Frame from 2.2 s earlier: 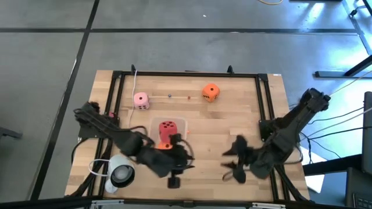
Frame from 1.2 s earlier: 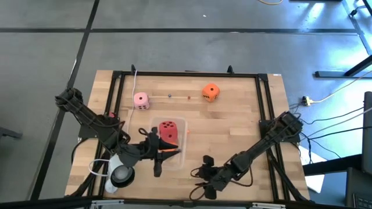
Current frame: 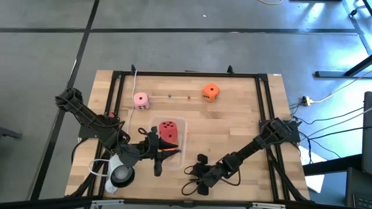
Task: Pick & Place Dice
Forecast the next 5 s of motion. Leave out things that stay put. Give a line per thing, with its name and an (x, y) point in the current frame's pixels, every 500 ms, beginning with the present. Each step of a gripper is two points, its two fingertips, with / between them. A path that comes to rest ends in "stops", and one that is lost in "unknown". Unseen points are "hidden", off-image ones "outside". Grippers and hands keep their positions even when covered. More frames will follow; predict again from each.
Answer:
robot's left gripper: (177, 148)/(178, 151) (178, 147)/(178, 151) (178, 148)/(178, 151) (177, 148)/(178, 151) (177, 148)/(178, 151) (177, 148)/(178, 152) (174, 149)/(174, 153) (174, 153)/(174, 157) (182, 156)/(181, 164) (187, 154)/(187, 167) (190, 154)/(189, 167)
robot's right gripper: (190, 179)/(190, 173) (188, 176)/(188, 170) (188, 176)/(189, 170) (189, 177)/(190, 172) (192, 178)/(192, 175) (192, 178)/(192, 177) (199, 175)/(199, 173) (197, 170)/(197, 168) (193, 164)/(193, 163) (190, 161)/(190, 159) (189, 159)/(189, 158)

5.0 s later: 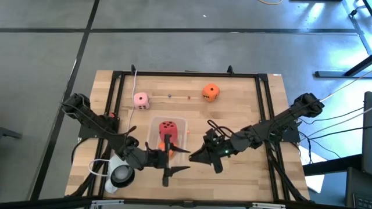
robot's left gripper: (190, 154)/(189, 167) (191, 155)/(191, 165) (192, 158)/(192, 161) (192, 160)/(192, 160) (192, 159)/(192, 159) (193, 159)/(192, 166) stops

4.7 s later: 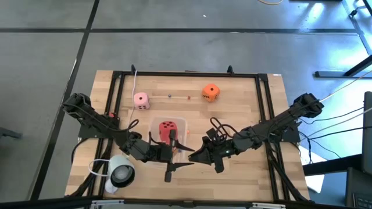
robot's left gripper: (194, 152)/(194, 163) (194, 156)/(193, 164) (194, 158)/(194, 160) (194, 158)/(194, 159) (194, 159)/(194, 160) (191, 161)/(191, 162) (179, 147)/(180, 148) (168, 141)/(168, 142) (164, 148)/(164, 149) (164, 149)/(165, 151) (163, 145)/(166, 149)
robot's right gripper: (189, 159)/(189, 158) (189, 159)/(189, 158) (189, 159)/(189, 158) (189, 159)/(188, 155) (189, 159)/(188, 154) (187, 151)/(187, 146) (187, 152)/(187, 147) (187, 151)/(187, 145) (189, 150)/(192, 143) (190, 135)/(193, 128) (195, 131)/(198, 123)

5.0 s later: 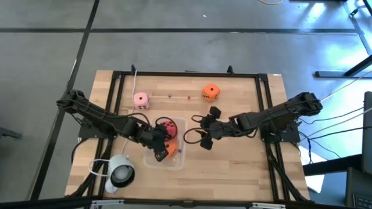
tiny orange die: (188, 132) (188, 132) (188, 132) (188, 132) hidden hidden hidden hidden hidden hidden (193, 121)
robot's left gripper: (163, 145)/(166, 149) (167, 142)/(171, 147) (174, 126)/(176, 132) (174, 123)/(176, 129) (174, 124)/(176, 129) (174, 124)/(176, 129) (174, 124)/(176, 129) (172, 123)/(174, 129) (170, 122)/(172, 128) (167, 121)/(169, 127) (166, 119)/(168, 125)
robot's right gripper: (195, 130)/(198, 122) (195, 127)/(198, 119) (195, 129)/(196, 123) (189, 132)/(190, 125) (188, 136)/(189, 129) (187, 135)/(188, 129) (187, 132)/(188, 131) (188, 133)/(189, 131) (193, 131)/(194, 130) (196, 125)/(197, 124) (194, 122)/(194, 121)

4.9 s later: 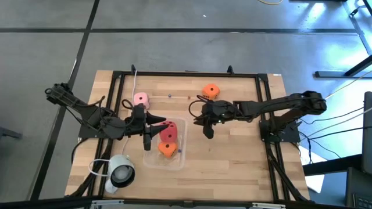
tiny orange die: (194, 121) (189, 122) (185, 123) (181, 124) (179, 127) (180, 126) (180, 128) (179, 131) (179, 144) stops
robot's right gripper: (194, 122)/(194, 121) (189, 124)/(188, 122) (185, 126)/(184, 124) (180, 125)/(180, 124) (179, 128)/(179, 126) (179, 128)/(179, 127) (179, 129)/(179, 127) (179, 129)/(179, 127) (179, 129)/(179, 125) (178, 131)/(178, 124) (189, 112)/(191, 104)

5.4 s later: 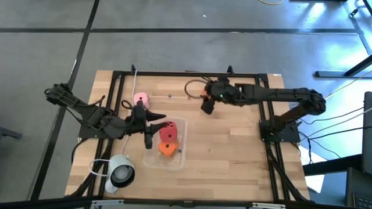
large orange die: (210, 92) (210, 92) (210, 92) (210, 92) (210, 92) (211, 93) (212, 96) (213, 98) (212, 98) (216, 102) (222, 112)
robot's left gripper: (167, 115)/(168, 122) (159, 105)/(161, 110) (158, 104)/(160, 109) (158, 104)/(160, 109) (158, 105)/(160, 110) (158, 105)/(160, 110) (158, 105)/(160, 110) (158, 105)/(160, 110) (160, 105)/(162, 111) (184, 107)/(187, 120) (195, 106)/(199, 123)
robot's right gripper: (200, 95)/(205, 87) (201, 92)/(207, 84) (202, 92)/(208, 84) (205, 94)/(212, 85) (206, 96)/(213, 87) (207, 94)/(213, 89) (207, 94)/(213, 89) (209, 99)/(214, 94) (211, 98)/(215, 94) (218, 99)/(220, 96) (226, 108)/(226, 106)

